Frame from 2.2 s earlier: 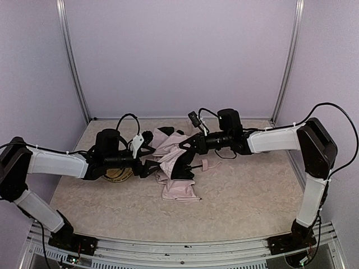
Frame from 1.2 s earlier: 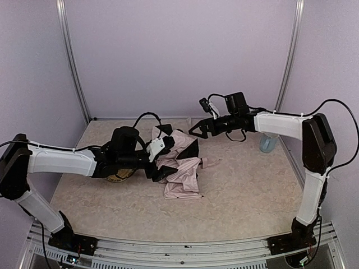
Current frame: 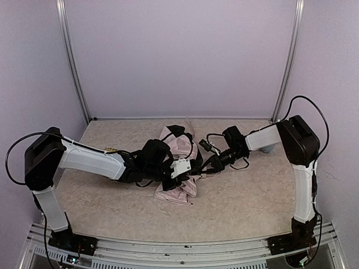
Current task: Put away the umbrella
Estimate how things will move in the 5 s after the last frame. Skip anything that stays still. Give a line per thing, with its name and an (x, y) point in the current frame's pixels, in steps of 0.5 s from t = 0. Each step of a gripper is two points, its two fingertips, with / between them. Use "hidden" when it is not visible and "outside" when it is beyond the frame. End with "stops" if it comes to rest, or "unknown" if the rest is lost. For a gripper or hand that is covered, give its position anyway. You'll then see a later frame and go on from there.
pink and black folding umbrella: (179, 164) (180, 177) (179, 183) stops
robot's left gripper: (188, 177)/(188, 178) (182, 146)/(182, 146) (178, 162)/(178, 163) (178, 163)/(178, 163) (177, 163)/(177, 163) (170, 154)/(179, 161) (151, 150)/(162, 161) (164, 180)/(174, 195) (173, 183)/(174, 183) (170, 190)/(170, 190) (170, 191)/(170, 191)
robot's right gripper: (200, 172)/(200, 171) (205, 188)/(206, 187) (207, 180)/(211, 176) (178, 175)/(184, 163) (167, 181)/(176, 171) (175, 169)/(175, 169) (178, 162)/(178, 162) (179, 164)/(179, 164) (184, 161)/(184, 161) (212, 142)/(216, 141) (198, 170)/(201, 164)

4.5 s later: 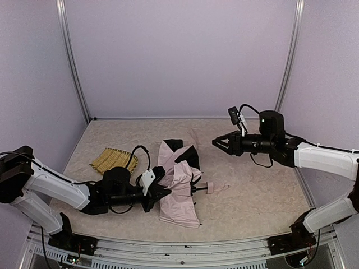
pink and black folding umbrella: (181, 182) (181, 182) (179, 178) (175, 171) (175, 169) (175, 169) (177, 163) (180, 153) (181, 146) (180, 141) (178, 158)
robot's left gripper: (170, 190)/(170, 190) (170, 191)/(170, 191) (169, 191)/(169, 192) (168, 189)/(168, 190) (161, 183)/(161, 183) (160, 184)/(160, 184) (160, 184)/(160, 184) (149, 170)/(159, 184) (145, 163)/(159, 179) (166, 153)/(172, 161) (174, 156)/(179, 161)
robot's right gripper: (213, 142)/(216, 140) (198, 172)/(201, 166) (192, 165)/(192, 165) (183, 159)/(183, 159) (190, 161)/(196, 156) (193, 184)/(200, 176) (196, 191)/(199, 186) (201, 174)/(203, 170) (210, 144)/(212, 140) (215, 149)/(215, 143) (207, 187)/(207, 181)

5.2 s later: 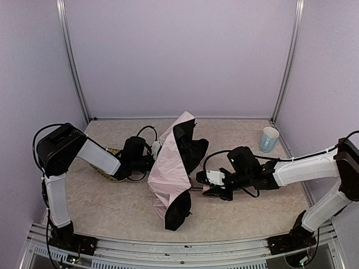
pink and black folding umbrella: (177, 170) (175, 177) (174, 175) (175, 176) (176, 176) (176, 177) (176, 177) (178, 180) (178, 184) stops
robot's left gripper: (170, 161)/(176, 165) (134, 141)/(148, 141) (143, 146)/(157, 153) (146, 169)/(157, 178) (162, 200)/(169, 212) (163, 203)/(170, 215) (163, 203)/(170, 214) (164, 199)/(172, 213) (161, 197)/(167, 207) (159, 193)/(167, 205) (156, 165)/(170, 179)
robot's right gripper: (204, 194)/(204, 188) (204, 199)/(204, 193) (202, 192)/(206, 171) (203, 189)/(216, 179) (191, 233)/(207, 224) (181, 221)/(194, 215) (181, 218)/(197, 211) (179, 216)/(179, 216) (174, 190)/(174, 188) (172, 177)/(172, 174) (168, 169)/(169, 163)

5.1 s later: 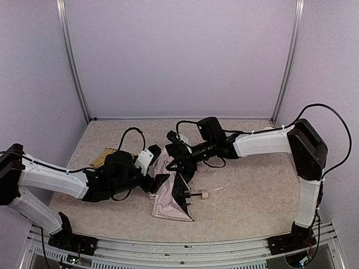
pink and black folding umbrella: (176, 184) (176, 181) (176, 179) (176, 175) (178, 167) stops
robot's left gripper: (155, 162)/(169, 176) (164, 166)/(171, 173) (168, 169)/(168, 169) (168, 168)/(168, 168) (168, 163)/(168, 163) (167, 160)/(168, 160) (168, 160)/(169, 160) (169, 161)/(169, 161) (160, 149)/(173, 151) (140, 163)/(152, 163) (145, 171)/(153, 172)
robot's right gripper: (168, 168)/(169, 161) (170, 157)/(173, 151) (181, 167)/(188, 159) (176, 183)/(176, 182) (183, 174)/(183, 174) (182, 162)/(188, 156) (204, 154)/(212, 151) (191, 173)/(197, 173) (192, 170)/(202, 169) (204, 172)/(213, 170) (205, 179)/(213, 177)

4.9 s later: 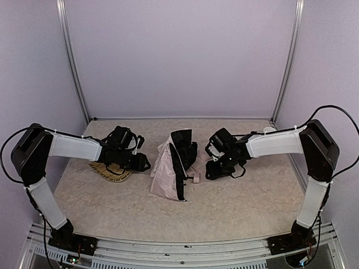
pink and black folding umbrella: (174, 165) (177, 170) (176, 170) (176, 172) (176, 172) (180, 170) (180, 170) (181, 170) (179, 165) stops
robot's left gripper: (142, 166)/(150, 167) (159, 175)/(166, 177) (151, 169)/(161, 171) (145, 158)/(155, 161) (154, 152)/(162, 157) (162, 163)/(170, 168) (161, 168)/(168, 173) (150, 150)/(160, 156) (169, 151)/(172, 154) (170, 152)/(170, 152) (170, 151)/(170, 151)
robot's right gripper: (206, 177)/(215, 175) (194, 180)/(201, 178) (198, 169)/(206, 164) (181, 172)/(183, 168) (183, 170)/(183, 170) (174, 143)/(174, 143) (174, 150)/(174, 150) (174, 144)/(174, 144) (173, 134)/(173, 134) (186, 135)/(190, 133) (212, 133)/(218, 131)

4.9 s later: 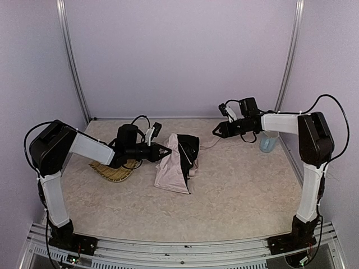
pink and black folding umbrella: (178, 163) (178, 162) (177, 164) (178, 163) (180, 160) (181, 159) (182, 159) (183, 159) (186, 157) (188, 156) (179, 154)
robot's left gripper: (170, 151)/(170, 151) (172, 156)/(172, 156) (171, 157)/(172, 157) (163, 153)/(170, 154) (153, 158)/(160, 159) (159, 154)/(165, 165) (177, 147)/(179, 171) (181, 151)/(180, 171) (185, 162)/(184, 173) (187, 165)/(186, 167) (171, 155)/(171, 157)
robot's right gripper: (212, 133)/(218, 131) (178, 160)/(182, 146) (178, 174)/(181, 157) (181, 177)/(183, 162) (184, 170)/(185, 165) (185, 172)/(187, 154) (209, 133)/(216, 125) (213, 139)/(221, 130) (212, 148)/(217, 137) (210, 144)/(211, 142) (210, 135)/(210, 135)

